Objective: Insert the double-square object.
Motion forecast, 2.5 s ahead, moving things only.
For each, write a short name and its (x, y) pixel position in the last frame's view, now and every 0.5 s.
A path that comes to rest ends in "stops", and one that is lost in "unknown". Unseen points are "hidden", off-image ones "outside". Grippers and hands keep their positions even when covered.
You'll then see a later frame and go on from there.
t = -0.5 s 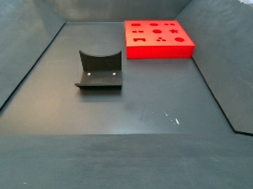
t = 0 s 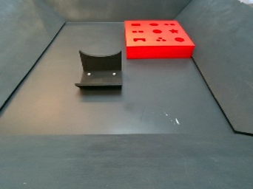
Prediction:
gray-blue double-square peg: hidden (137, 1) (139, 4) (140, 11) (139, 15) (137, 19)

